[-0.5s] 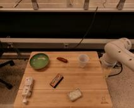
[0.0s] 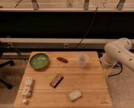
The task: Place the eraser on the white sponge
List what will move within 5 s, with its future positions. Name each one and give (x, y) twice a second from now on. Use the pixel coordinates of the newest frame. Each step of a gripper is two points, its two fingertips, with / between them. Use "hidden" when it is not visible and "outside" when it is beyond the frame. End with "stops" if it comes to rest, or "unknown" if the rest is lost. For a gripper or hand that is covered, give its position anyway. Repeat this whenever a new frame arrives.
robot's right gripper: (103, 78)/(99, 63) (103, 78)/(99, 62) (103, 78)/(99, 62) (103, 78)/(99, 62) (103, 78)/(99, 63) (103, 78)/(99, 63) (101, 78)/(97, 63) (93, 78)/(88, 63) (85, 80)/(80, 65) (80, 81)/(75, 67) (75, 81)/(69, 68)

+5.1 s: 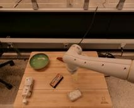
robot's right gripper: (74, 81)/(68, 68) (71, 81)/(64, 69) (68, 81)/(60, 70) (66, 81)/(57, 70) (66, 80)/(56, 71) (65, 79)/(55, 71) (65, 79)/(54, 72) (65, 78)/(54, 72) (66, 78)/(54, 73) (66, 78)/(54, 73) (65, 79)/(54, 74)

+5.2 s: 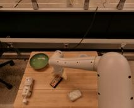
black eraser with orange label: (57, 81) (58, 81) (60, 82) (62, 82) (64, 83) (65, 83) (67, 84) (69, 85) (71, 85) (72, 86) (74, 86)
robot's right gripper: (65, 79)/(53, 75) (64, 81)/(52, 77) (62, 82)/(54, 79) (59, 80)/(57, 80) (60, 78)/(60, 78) (65, 76)/(64, 76) (66, 77)/(66, 77) (70, 79)/(69, 78) (73, 81)/(72, 81) (75, 83)/(75, 82) (77, 84)/(76, 84)

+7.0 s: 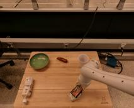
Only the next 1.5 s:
black eraser with orange label: (77, 91) (77, 90) (79, 90) (80, 89)
robot's right gripper: (80, 88)/(79, 88) (83, 90)/(77, 86) (87, 92)/(74, 83) (87, 92)/(75, 83)

